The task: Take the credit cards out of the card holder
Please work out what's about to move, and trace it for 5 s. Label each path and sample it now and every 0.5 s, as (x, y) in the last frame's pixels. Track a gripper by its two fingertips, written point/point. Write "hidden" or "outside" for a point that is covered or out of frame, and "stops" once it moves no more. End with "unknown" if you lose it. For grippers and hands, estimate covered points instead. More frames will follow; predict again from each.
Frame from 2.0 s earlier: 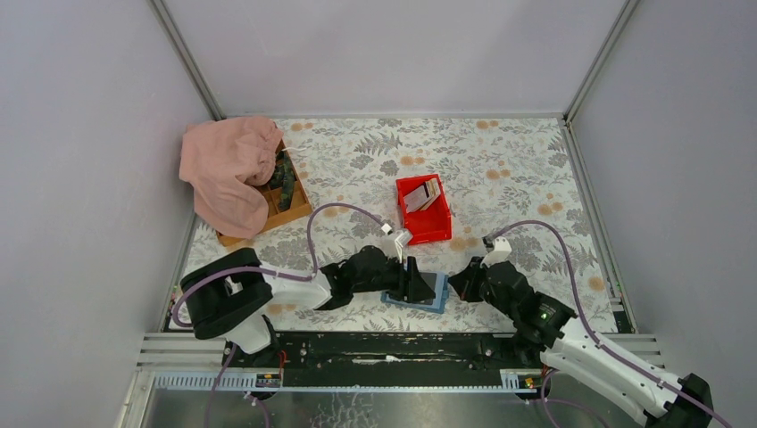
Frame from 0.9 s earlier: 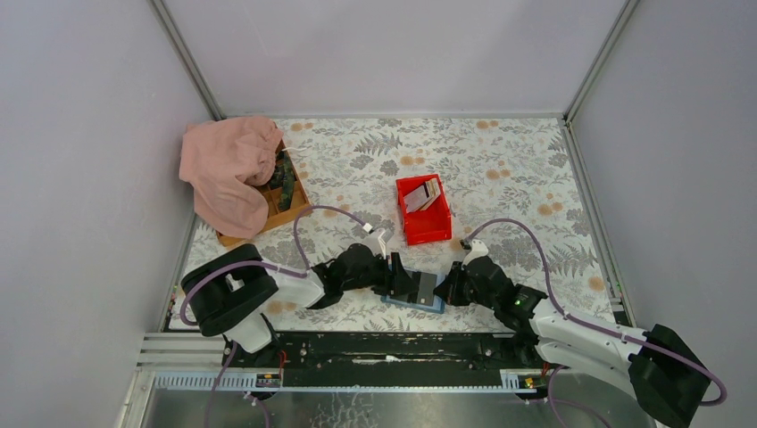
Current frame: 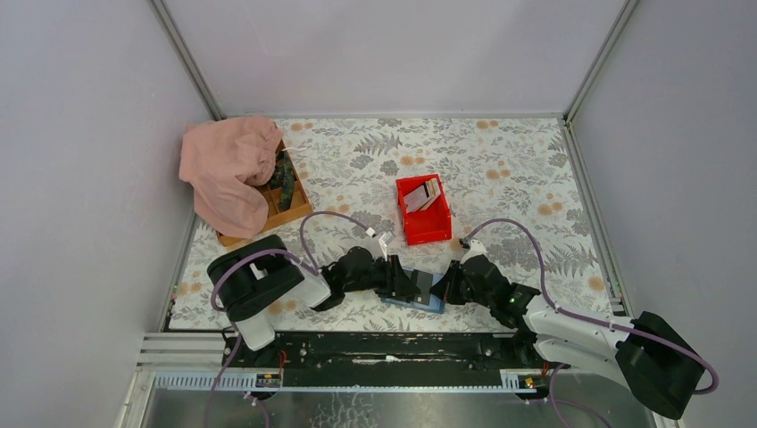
black credit card with chip: (422, 287) (422, 287) (422, 287) (411, 280) (402, 266) (405, 286) (406, 298) (407, 300) (408, 300) (408, 300) (410, 294)
robot's left gripper: (413, 288)/(420, 289) (412, 286)/(415, 287) (413, 286)/(413, 286) (403, 278)/(403, 278) (394, 269)/(394, 269) (396, 289)/(396, 289) (397, 298)/(397, 298) stops
robot's right gripper: (432, 289)/(432, 289) (432, 289)/(432, 289) (432, 289)/(432, 289) (432, 289)/(432, 289) (433, 286)/(433, 286) (432, 279)/(437, 274) (425, 289)/(430, 282) (421, 291)/(424, 286) (423, 291)/(426, 286) (422, 292)/(423, 290) (423, 293)/(423, 293)

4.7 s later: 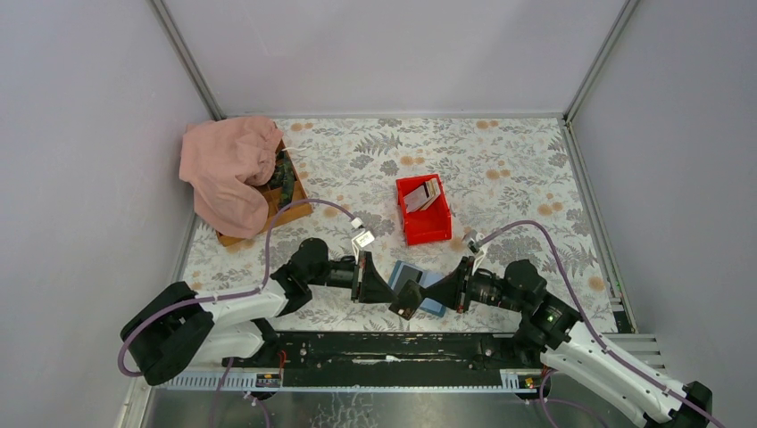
black credit card with chip: (408, 299) (411, 289) (422, 241) (429, 188) (424, 182) (420, 181) (419, 189) (418, 192) (416, 199) stops
robot's left gripper: (399, 300)/(399, 300) (398, 293)/(400, 300) (374, 268)/(387, 278) (362, 267)/(381, 278) (357, 267)/(377, 278) (354, 266)/(375, 278) (354, 266)/(375, 277) (353, 265)/(375, 276) (353, 266)/(375, 277) (372, 285)/(382, 291) (388, 283)/(388, 283)
robot's right gripper: (423, 292)/(423, 291) (423, 292)/(423, 292) (431, 230)/(431, 230) (443, 178)/(443, 178) (427, 176)/(427, 176) (428, 175)/(428, 175) (428, 183)/(428, 183) (428, 184)/(428, 184) (425, 184)/(433, 184) (441, 215)/(448, 215) (424, 286)/(424, 286)

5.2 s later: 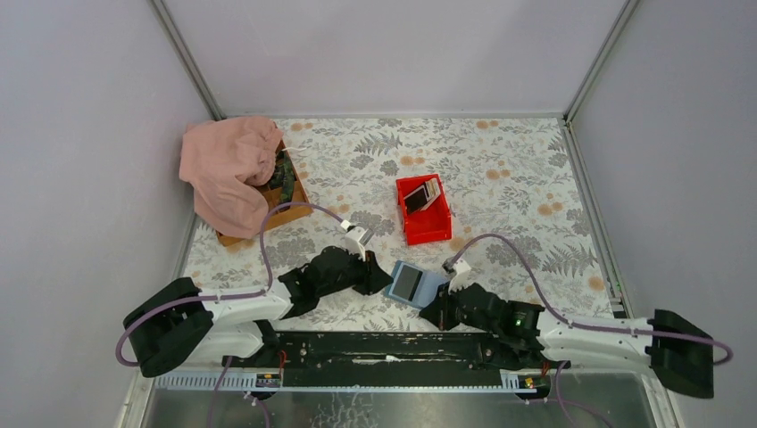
robot's left gripper: (388, 275)/(393, 278) (380, 268)/(401, 277) (388, 276)/(394, 279) (399, 281)/(399, 281) (400, 289)/(400, 289) stops
robot's right gripper: (421, 312)/(421, 312) (432, 304)/(432, 304) (437, 298)/(437, 298) (430, 284)/(430, 284) (421, 285)/(425, 283) (422, 289)/(428, 287) (418, 291)/(424, 289) (413, 291)/(422, 287) stops

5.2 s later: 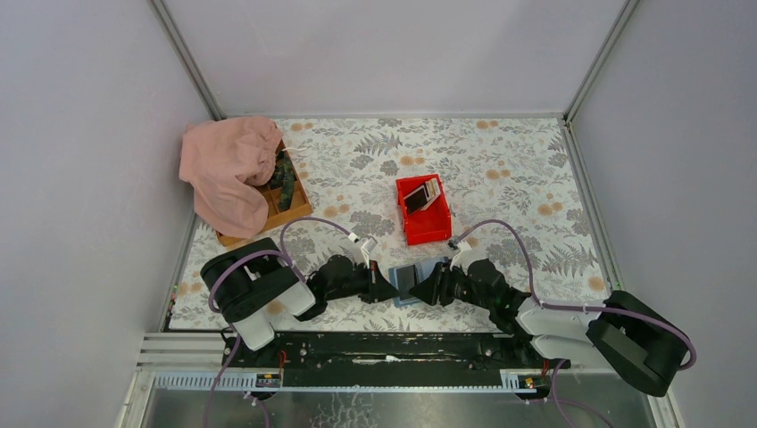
plain black credit card: (407, 281) (408, 280) (412, 279) (414, 280) (415, 281) (416, 280) (420, 279) (423, 278) (424, 278) (417, 289) (414, 295)
robot's right gripper: (410, 290)/(417, 287) (407, 295)/(413, 292) (411, 290)/(417, 286) (416, 292)/(422, 289) (419, 289)/(425, 287) (422, 286)/(426, 285) (426, 284)/(427, 284) (432, 283)/(433, 283) (437, 280)/(437, 280) (428, 296)/(428, 296) (423, 302)/(423, 302)

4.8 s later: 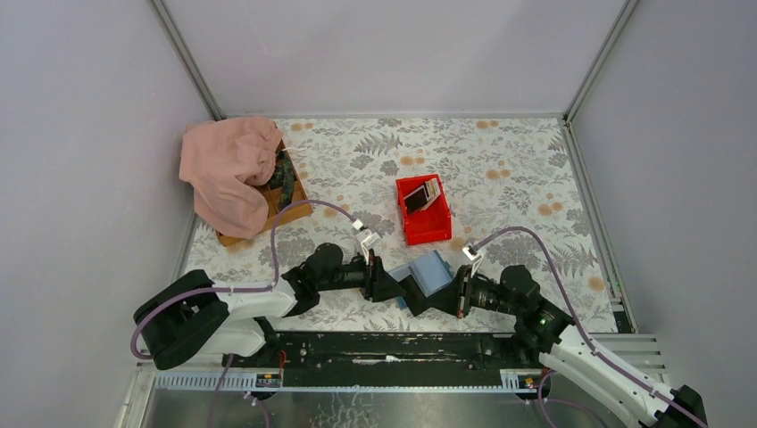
plain black credit card: (414, 294) (414, 297) (415, 296) (414, 287) (412, 277) (410, 274) stops
robot's left gripper: (401, 284)/(406, 290) (404, 291)/(404, 291) (406, 292)/(406, 292) (401, 283)/(401, 283) (398, 275)/(398, 275) (395, 269)/(395, 269) stops
robot's right gripper: (424, 301)/(424, 301) (424, 304)/(424, 304) (423, 304)/(425, 300) (429, 294)/(435, 284) (426, 290)/(430, 284) (424, 290)/(427, 284) (422, 289)/(425, 282) (420, 285)/(423, 279) (420, 285)/(422, 280) stops

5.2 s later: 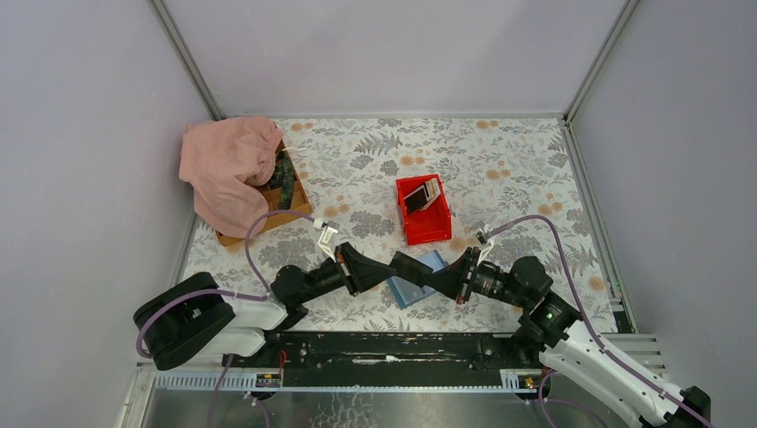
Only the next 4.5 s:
plain black credit card: (410, 268) (409, 265) (409, 258) (412, 241) (426, 201) (432, 176) (425, 187) (421, 195) stops
robot's left gripper: (396, 269)/(396, 269) (395, 270)/(395, 270) (393, 273)/(393, 273) (391, 276)/(393, 281) (391, 278)/(392, 282) stops
robot's right gripper: (423, 278)/(423, 278) (424, 270)/(424, 270) (423, 263)/(423, 263) (428, 250)/(428, 250) (434, 203)/(434, 203) (440, 174)/(440, 174) (432, 184)/(432, 184) (431, 191)/(431, 191) (427, 188)/(427, 188) (427, 186)/(436, 185)

